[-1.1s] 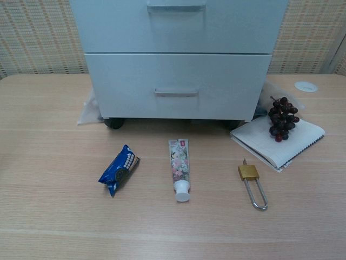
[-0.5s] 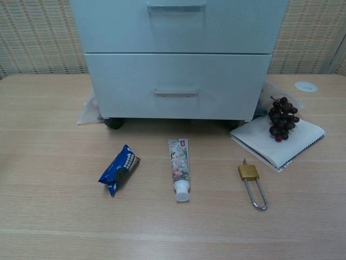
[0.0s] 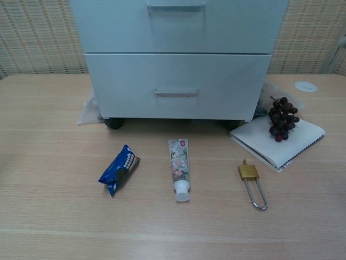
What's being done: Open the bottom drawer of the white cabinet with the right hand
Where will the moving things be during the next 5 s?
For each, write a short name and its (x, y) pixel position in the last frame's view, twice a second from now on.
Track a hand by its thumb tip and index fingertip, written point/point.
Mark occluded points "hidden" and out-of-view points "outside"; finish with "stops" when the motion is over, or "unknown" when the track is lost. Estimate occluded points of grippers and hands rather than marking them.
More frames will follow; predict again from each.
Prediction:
white cabinet drawer with handle: (177, 86) (177, 86) (177, 86) (177, 86) (177, 87) (177, 88) (177, 93) (177, 100) (177, 107) (177, 113) (177, 116)
right robot hand: (345, 95)/(339, 44) (280, 101)/(248, 66) (223, 106)/(197, 77) (211, 113)/(187, 87) (208, 119)/(183, 93) (210, 122)/(185, 95) (213, 130)/(187, 103) (216, 143)/(187, 117) (217, 156)/(187, 130) (219, 159)/(184, 131) (222, 147)/(178, 114)

